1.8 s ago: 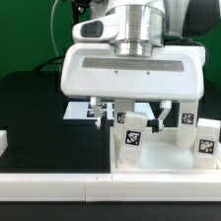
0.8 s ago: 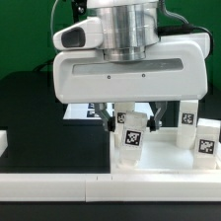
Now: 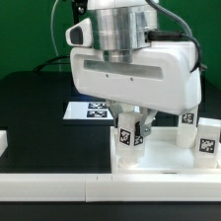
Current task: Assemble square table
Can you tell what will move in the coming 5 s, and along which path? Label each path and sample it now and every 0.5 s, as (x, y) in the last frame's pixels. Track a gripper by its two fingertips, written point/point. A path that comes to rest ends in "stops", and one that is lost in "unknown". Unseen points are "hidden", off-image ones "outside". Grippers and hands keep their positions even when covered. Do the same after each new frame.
white table leg: (130, 139) (132, 140) (134, 140) (135, 140) (136, 141) (132, 141) (130, 141) (129, 142) (131, 143) (133, 143) (135, 143)
gripper: (124, 130)/(139, 134) (128, 131)/(133, 137) (118, 127)/(144, 137) (111, 127)/(154, 133) (108, 138)/(154, 137) (120, 137)/(142, 138) (121, 136)/(139, 141) (122, 137)/(130, 142) (121, 130)/(155, 139) (112, 131)/(158, 134) (120, 132)/(150, 133)

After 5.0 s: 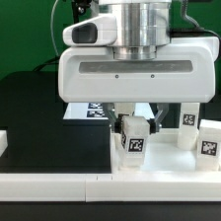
gripper: (120, 132)/(150, 133) (126, 132)/(143, 136) (135, 132)/(140, 139) (119, 132)/(151, 141) (111, 134)/(157, 137) (119, 136)/(153, 136) (125, 133)/(142, 137) (131, 135)/(138, 141) (117, 134)/(144, 143) (106, 134)/(149, 139) (114, 131)/(156, 131)

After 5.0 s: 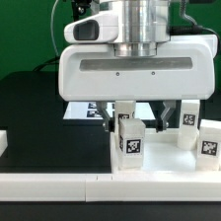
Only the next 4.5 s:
gripper: (114, 131)/(156, 131) (124, 129)/(144, 132) (133, 128)/(140, 134) (132, 127)/(140, 138) (118, 132)/(151, 141) (109, 134)/(154, 137) (121, 135)/(140, 137) (127, 133)/(136, 139) (136, 135)/(130, 141) (136, 133)/(130, 143)

